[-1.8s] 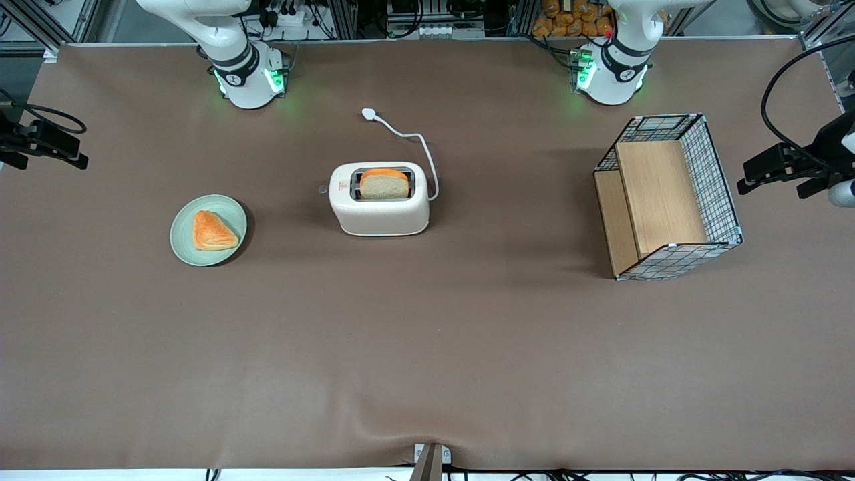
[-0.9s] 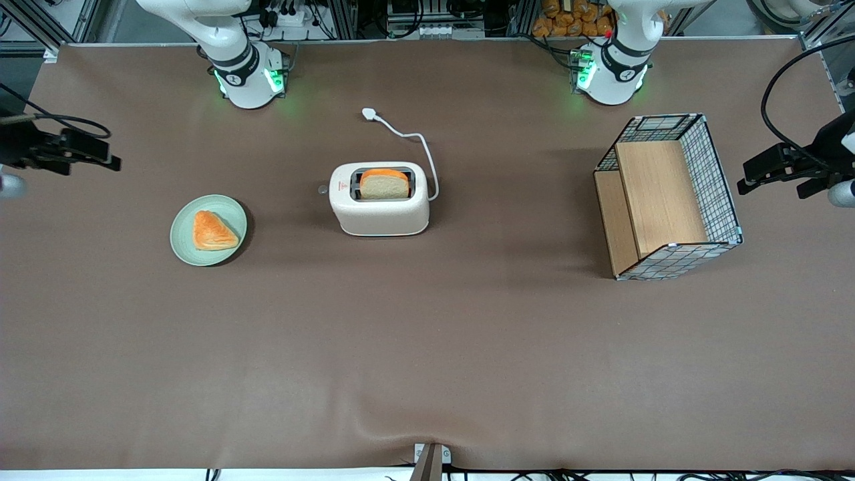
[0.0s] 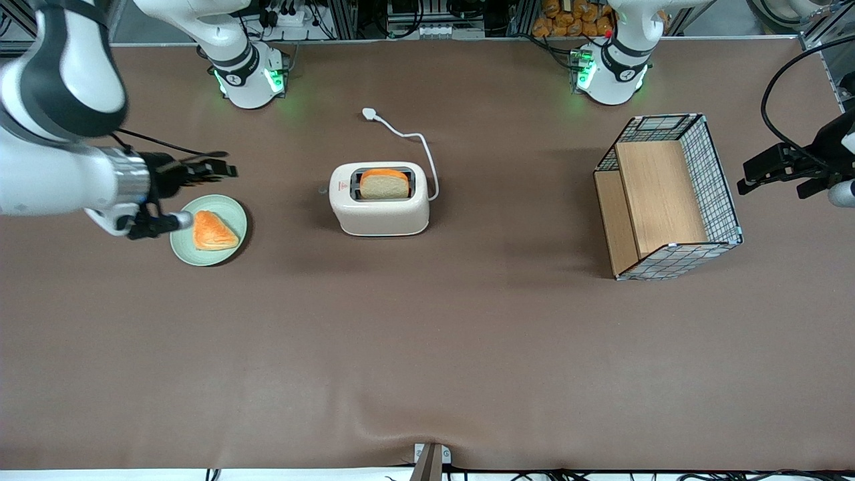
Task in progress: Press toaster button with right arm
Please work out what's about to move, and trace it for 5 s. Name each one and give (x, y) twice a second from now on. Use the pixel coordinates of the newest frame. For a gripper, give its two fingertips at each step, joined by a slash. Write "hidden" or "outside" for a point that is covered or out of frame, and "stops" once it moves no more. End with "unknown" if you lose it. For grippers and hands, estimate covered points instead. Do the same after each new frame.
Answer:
gripper: (219, 176)/(237, 171) (280, 181)/(280, 181) (311, 183)/(311, 183) (318, 187)/(318, 187) (325, 185)/(325, 185) (319, 189)/(320, 189) (323, 187)/(323, 187) (324, 186)/(325, 186) (328, 190)/(328, 189) stops

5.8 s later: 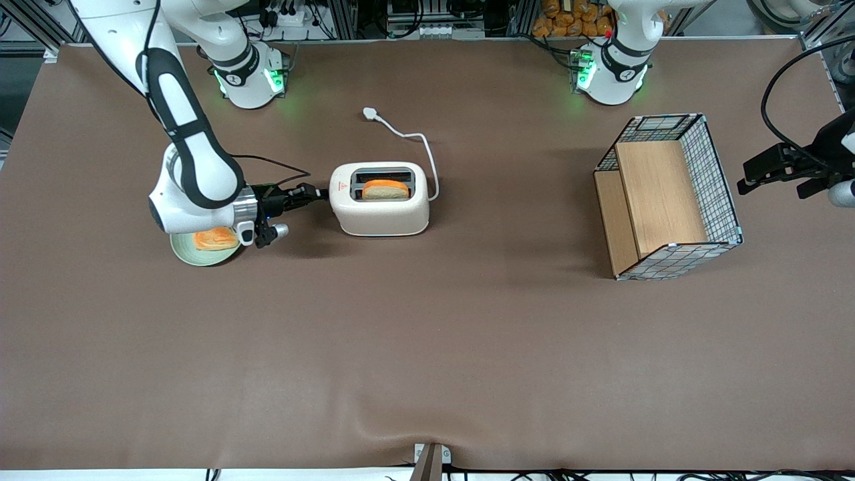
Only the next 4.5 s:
gripper: (329, 193)/(329, 193) (290, 204)/(293, 202) (227, 228)/(250, 215) (151, 239)/(185, 225) (78, 217)/(125, 208) (66, 187)/(116, 184) (42, 174)/(96, 173) (44, 161)/(98, 162) stops

